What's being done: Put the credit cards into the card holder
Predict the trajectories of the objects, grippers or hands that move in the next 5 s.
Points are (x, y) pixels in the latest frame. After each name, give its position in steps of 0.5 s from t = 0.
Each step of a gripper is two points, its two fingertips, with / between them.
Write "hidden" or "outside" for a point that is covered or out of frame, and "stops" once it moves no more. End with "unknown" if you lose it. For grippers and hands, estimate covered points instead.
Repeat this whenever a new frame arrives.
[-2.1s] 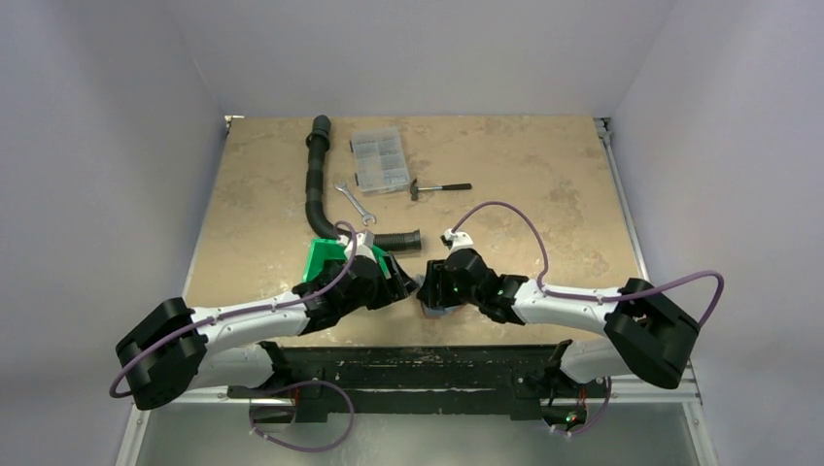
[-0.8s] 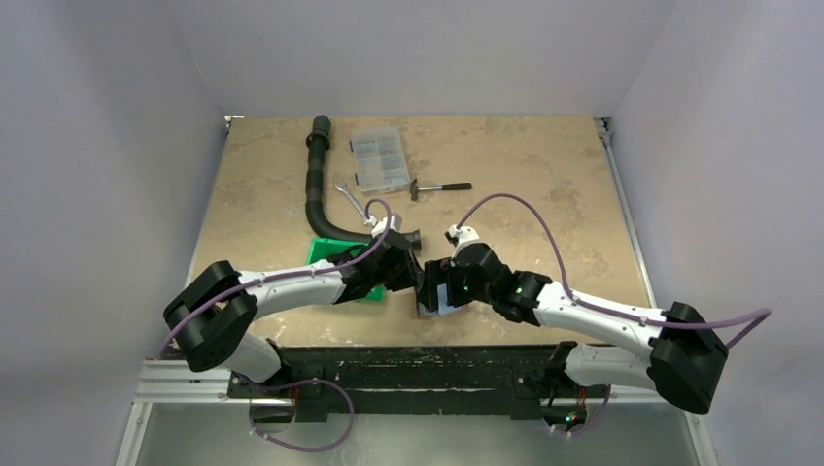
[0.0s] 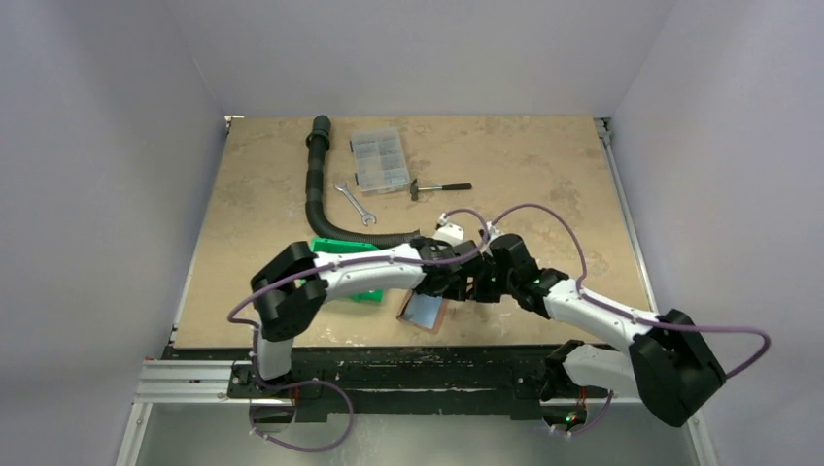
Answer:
robot's left gripper: (414, 280)/(423, 283) (420, 286)/(428, 290) (428, 292)/(444, 299) (428, 283)/(454, 289) (412, 288)/(418, 290) (425, 311)/(426, 312) (432, 311)/(434, 312) stops
robot's right gripper: (444, 294)/(465, 295) (442, 304)/(448, 305) (440, 303)/(445, 304) (449, 293)/(463, 296) (450, 300)/(470, 301) (448, 306)/(456, 307) (449, 306)/(467, 306) (453, 301)/(465, 300) (453, 305)/(462, 304) stops

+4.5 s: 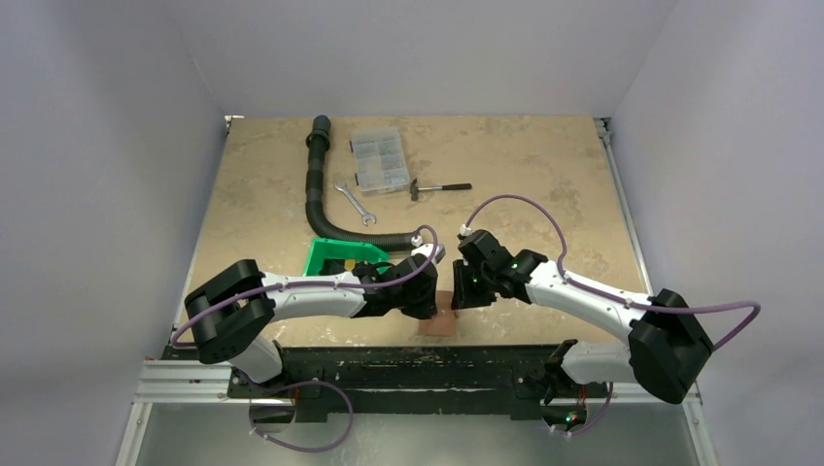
robot's right gripper: (453, 305)/(462, 304) (456, 307)/(461, 307) (455, 310)/(455, 310) (450, 306)/(450, 306) (452, 299)/(452, 299) (457, 310)/(470, 310) (463, 310)/(463, 310) (452, 309)/(452, 309) (446, 310)/(446, 310) stops

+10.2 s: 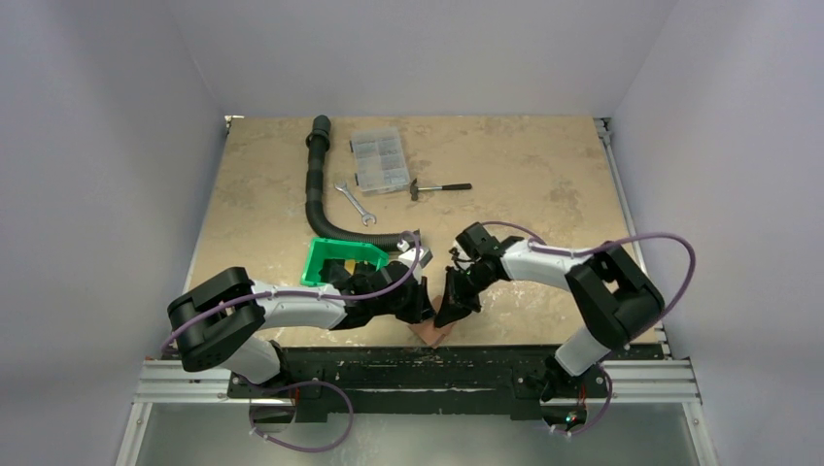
robot's right gripper: (438, 323)/(438, 323) (439, 318)/(440, 318) (442, 306)/(442, 306) (451, 293)/(461, 294) (455, 321)/(473, 323) (449, 329)/(459, 331) (451, 328)/(455, 329) (449, 327)/(454, 329) (450, 326)/(450, 326) (445, 319)/(445, 319) (442, 319)/(442, 320)

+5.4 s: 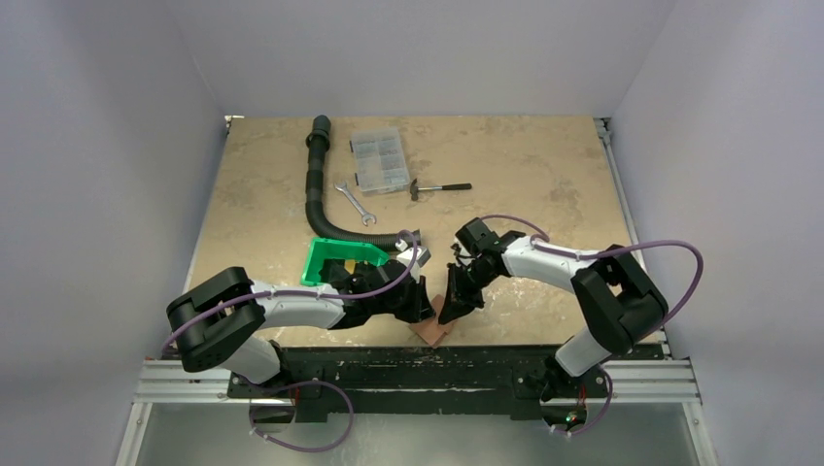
robot's left gripper: (432, 313)/(434, 314) (432, 314)/(434, 314) (432, 314)/(434, 314) (433, 314)/(434, 314) (432, 314)/(434, 315) (431, 315)/(432, 316) (400, 306)/(407, 308) (394, 283)/(403, 286) (393, 289)/(405, 293) (392, 288)/(409, 293) (386, 284)/(405, 289)
robot's right gripper: (442, 319)/(442, 319) (441, 319)/(441, 319) (441, 319)/(441, 319) (439, 320)/(439, 320) (439, 323)/(439, 323) (438, 327)/(439, 327) (439, 326)/(440, 326) (435, 325)/(445, 328) (413, 276)/(448, 283) (420, 292)/(455, 291) (413, 309)/(448, 306)

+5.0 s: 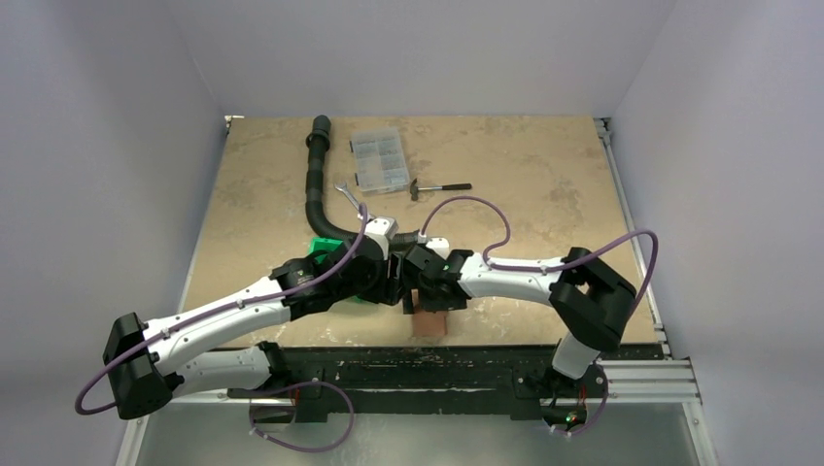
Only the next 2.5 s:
brown leather card holder: (429, 314) (483, 286) (574, 250) (591, 265) (599, 272) (599, 272)
robot's left gripper: (386, 283)/(405, 289) (383, 283)/(403, 288) (384, 282)/(404, 287) (382, 276)/(405, 283) (358, 204)/(388, 210) (264, 146)/(296, 150)
robot's right gripper: (412, 309)/(447, 306) (465, 255)/(484, 264) (579, 242)/(589, 261) (610, 237)/(625, 273) (559, 159)/(593, 180) (580, 123)/(622, 134)

